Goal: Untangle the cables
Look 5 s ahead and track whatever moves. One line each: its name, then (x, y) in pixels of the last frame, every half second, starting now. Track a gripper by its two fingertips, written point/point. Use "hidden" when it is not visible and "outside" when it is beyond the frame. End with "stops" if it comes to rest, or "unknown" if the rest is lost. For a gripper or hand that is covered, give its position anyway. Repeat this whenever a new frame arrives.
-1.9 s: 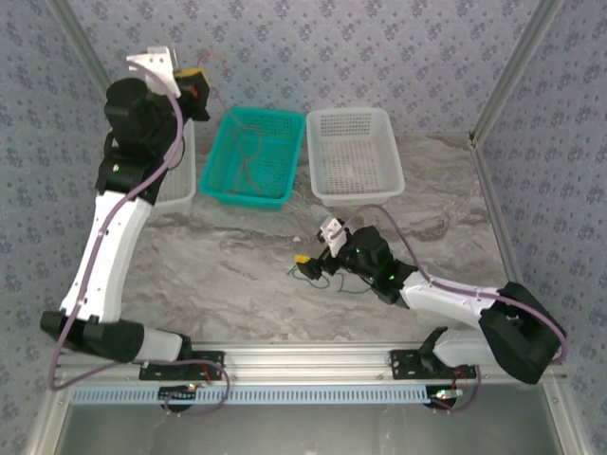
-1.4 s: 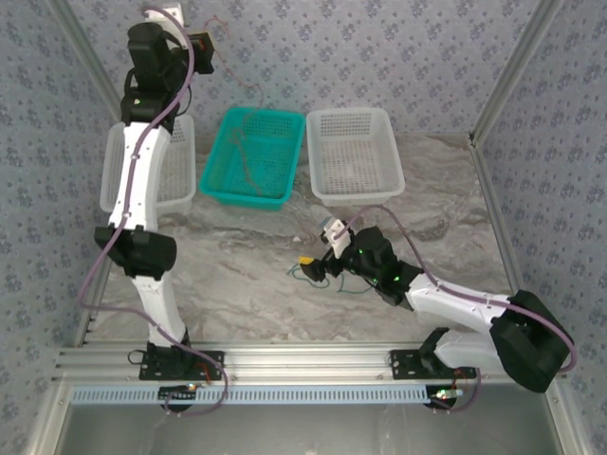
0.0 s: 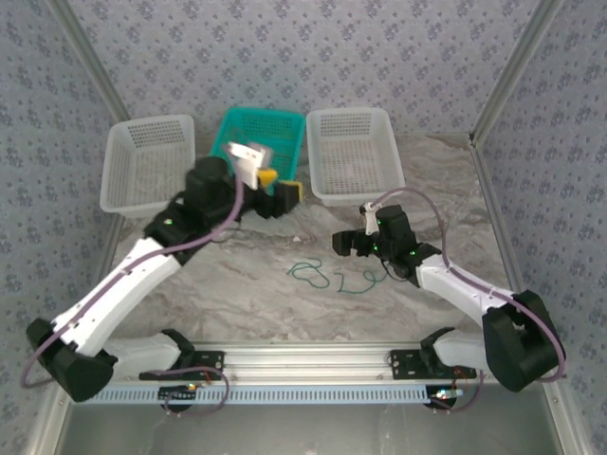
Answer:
green cable: (309, 273) (309, 273) (316, 274) (319, 265) (314, 236) (323, 223) (338, 204) (338, 185) (338, 167) (339, 159) (339, 159)
robot's left gripper: (276, 175)/(300, 185) (304, 249)/(322, 259) (309, 257)/(321, 262) (319, 255)/(320, 255) (322, 208)/(322, 209) (321, 201)/(321, 202) (269, 222)/(270, 222) (279, 239)/(291, 245) (269, 235)/(291, 247) (275, 235)/(297, 246) (327, 251)/(347, 262)
robot's right gripper: (336, 237)/(364, 233) (346, 229)/(374, 232) (348, 227)/(376, 231) (349, 226)/(377, 230) (326, 229)/(345, 224) (326, 225)/(326, 225) (380, 201)/(381, 202) (392, 137)/(393, 139) (360, 127)/(374, 134) (366, 125)/(385, 135) (395, 225)/(416, 239)

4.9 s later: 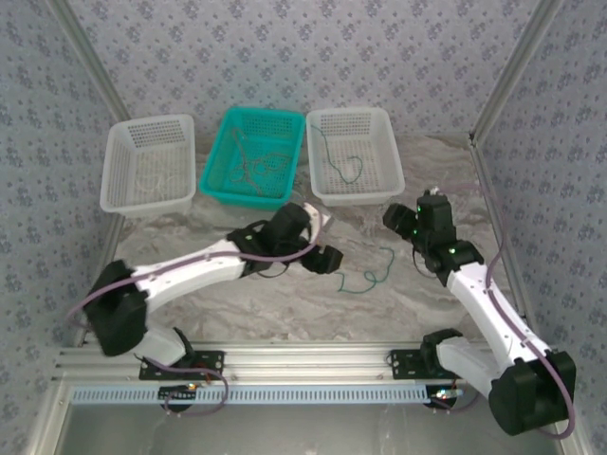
green cable: (367, 274) (367, 274) (367, 274) (367, 277) (369, 273) (367, 262) (357, 249) (351, 196) (347, 147) (346, 140) (346, 145)
robot's left gripper: (318, 246)/(339, 257) (331, 272)/(343, 279) (339, 275)/(341, 276) (342, 274)/(343, 274) (339, 272)/(339, 273) (314, 255)/(315, 255) (297, 255)/(298, 255) (283, 248)/(301, 254) (269, 245)/(294, 256) (258, 245)/(284, 257) (259, 246)/(285, 257)
robot's right gripper: (391, 212)/(413, 225) (395, 239)/(415, 254) (391, 246)/(410, 260) (385, 262)/(395, 268) (395, 267)/(396, 268) (423, 244)/(424, 245) (424, 239)/(424, 240) (407, 178)/(408, 178) (399, 91)/(400, 91) (368, 126)/(368, 126) (351, 141)/(371, 133)

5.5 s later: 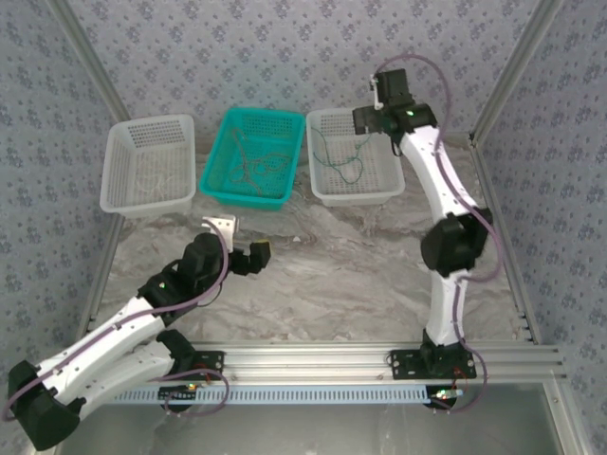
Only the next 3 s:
robot's left gripper: (231, 238)/(264, 242) (170, 235)/(208, 230) (151, 246)/(187, 236) (158, 243)/(193, 235) (170, 225)/(202, 221) stops
robot's right gripper: (364, 120)/(400, 114) (397, 211)/(434, 213) (418, 230)/(452, 237) (411, 218)/(444, 223) (405, 217)/(437, 219) stops

